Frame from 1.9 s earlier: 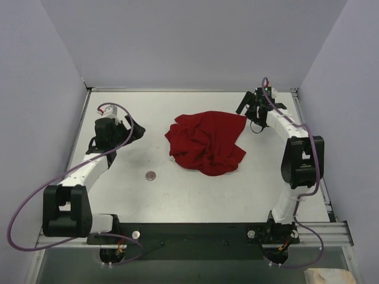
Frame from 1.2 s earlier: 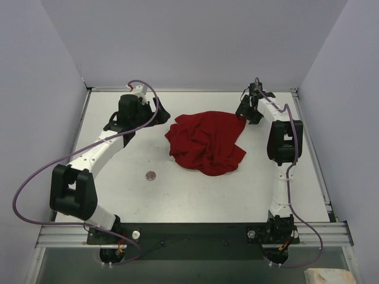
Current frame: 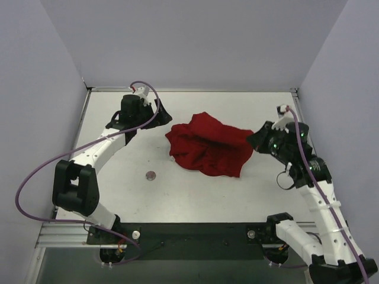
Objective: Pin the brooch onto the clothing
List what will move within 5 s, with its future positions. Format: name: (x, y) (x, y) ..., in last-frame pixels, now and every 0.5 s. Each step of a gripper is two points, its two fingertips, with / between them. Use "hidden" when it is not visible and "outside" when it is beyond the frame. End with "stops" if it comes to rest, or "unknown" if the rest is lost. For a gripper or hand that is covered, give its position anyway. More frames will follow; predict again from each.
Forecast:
red T-shirt: (208, 146) (207, 152) (209, 154) (209, 154) (209, 153) (209, 153) (205, 157) (204, 158) (204, 158) (204, 158) (206, 148)
robot's left gripper: (156, 122)/(172, 118) (176, 121)/(192, 120) (203, 118)/(217, 124) (206, 129)/(210, 130) (206, 111)/(206, 111) (180, 137)/(180, 137) (170, 146)/(189, 146) (176, 150)/(192, 148) (184, 164)/(198, 166) (188, 164)/(188, 164) (174, 138)/(174, 138)
robot's right gripper: (248, 139)/(248, 139) (242, 187)/(242, 187) (241, 193)/(241, 193) (242, 191)/(242, 191) (249, 159)/(249, 159) (253, 163)/(253, 163) (252, 170)/(252, 170) (252, 170)/(252, 170) (251, 170)/(251, 170) (251, 170)/(251, 170) (251, 148)/(251, 148)

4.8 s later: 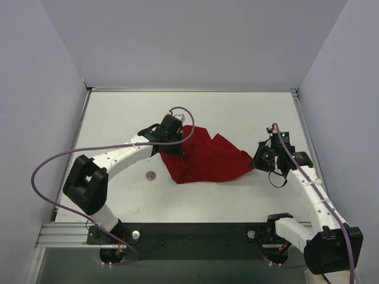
red T-shirt: (205, 157) (207, 134) (201, 108) (199, 104) (196, 142) (195, 141) (211, 106) (212, 102) (204, 130) (205, 138) (205, 143)
robot's left gripper: (182, 153)/(182, 153) (155, 88)/(155, 88) (122, 28)/(122, 28) (86, 25)/(86, 25) (92, 24)/(92, 24) (134, 30)/(134, 30) (116, 5)/(116, 5) (110, 24)/(110, 24) (101, 21)/(101, 21) (154, 61)/(154, 61) (157, 78)/(157, 78)
robot's right gripper: (251, 166)/(251, 166) (257, 92)/(257, 92) (278, 52)/(278, 52) (307, 71)/(307, 71) (305, 82)/(305, 82) (281, 62)/(281, 62) (301, 39)/(301, 39) (305, 60)/(305, 60) (317, 71)/(317, 71) (279, 74)/(279, 74) (256, 90)/(256, 90)

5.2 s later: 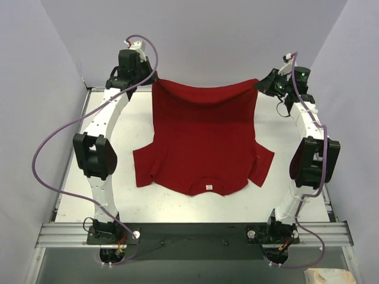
robot's left gripper: (156, 75)/(156, 75) (156, 80)/(156, 80) (152, 78)/(157, 76) (146, 84)/(161, 77) (135, 114)/(152, 108) (127, 160)/(144, 151) (130, 167)/(142, 161) (136, 162)/(136, 162) (130, 160)/(130, 160) (123, 152)/(123, 152) (112, 152)/(124, 150)
robot's right gripper: (255, 86)/(255, 86) (248, 88)/(248, 88) (239, 79)/(249, 84) (237, 88)/(252, 93) (237, 117)/(255, 123) (260, 154)/(275, 165) (259, 169)/(273, 178) (262, 179)/(262, 179) (266, 178)/(266, 178) (271, 176)/(271, 176) (266, 169)/(278, 175)

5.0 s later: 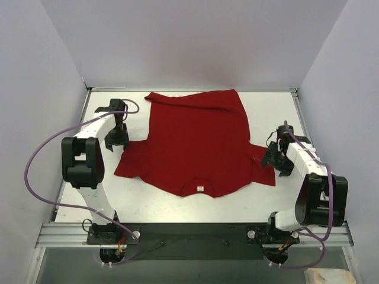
red T-shirt: (198, 146) (198, 146) (198, 147) (199, 152) (200, 156) (200, 159) stops
robot's left gripper: (112, 151)/(124, 150) (149, 144)/(162, 145) (169, 171)/(180, 172) (176, 186)/(179, 186) (180, 197)/(182, 197) (171, 192)/(179, 194) (164, 142)/(175, 141) (164, 113)/(171, 111) (154, 110)/(160, 107) (166, 114)/(166, 114) (168, 112)/(168, 112)
robot's right gripper: (266, 169)/(278, 175) (235, 162)/(251, 162) (214, 184)/(223, 181) (216, 189)/(216, 189) (218, 199)/(218, 199) (220, 204)/(225, 203) (206, 183)/(212, 180) (199, 187)/(200, 187) (199, 191)/(199, 191) stops

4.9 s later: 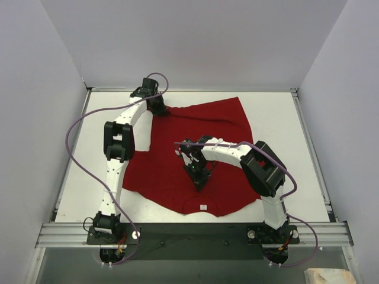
robot's left gripper: (168, 113)/(168, 113) (170, 107)/(170, 107) (167, 98)/(167, 98) (157, 96)/(157, 96) (153, 87)/(153, 87) (181, 132)/(181, 132) (203, 156)/(203, 156) (205, 174)/(205, 174) (202, 185)/(202, 185) (201, 185)/(201, 185) (195, 149)/(196, 149)
robot's right gripper: (199, 191)/(199, 191) (199, 191)/(199, 191) (199, 191)/(199, 191) (200, 190)/(200, 190) (207, 137)/(207, 137) (230, 114)/(230, 114) (234, 112)/(234, 112) (241, 113)/(241, 113) (247, 111)/(247, 111) (247, 109)/(247, 109) (240, 99)/(240, 99)

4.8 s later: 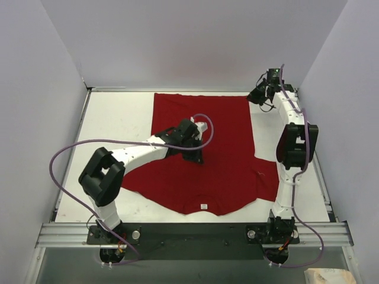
red T-shirt: (201, 156) (201, 156) (201, 156) (201, 156) (202, 156) (202, 156) (208, 155) stops
robot's left gripper: (203, 162)/(203, 162) (148, 147)/(157, 143) (116, 178)/(124, 166) (108, 181)/(117, 170) (118, 183)/(126, 177) (124, 176)/(124, 176) (174, 145)/(174, 145) (159, 150)/(170, 147) (130, 172)/(145, 168) (127, 176)/(141, 172) (128, 176)/(140, 173)
robot's right gripper: (246, 99)/(246, 99) (219, 143)/(219, 143) (212, 153)/(222, 154) (226, 147)/(236, 149) (229, 147)/(241, 150) (231, 147)/(243, 151) (230, 148)/(242, 151) (230, 149)/(242, 152) (226, 153)/(237, 156) stops

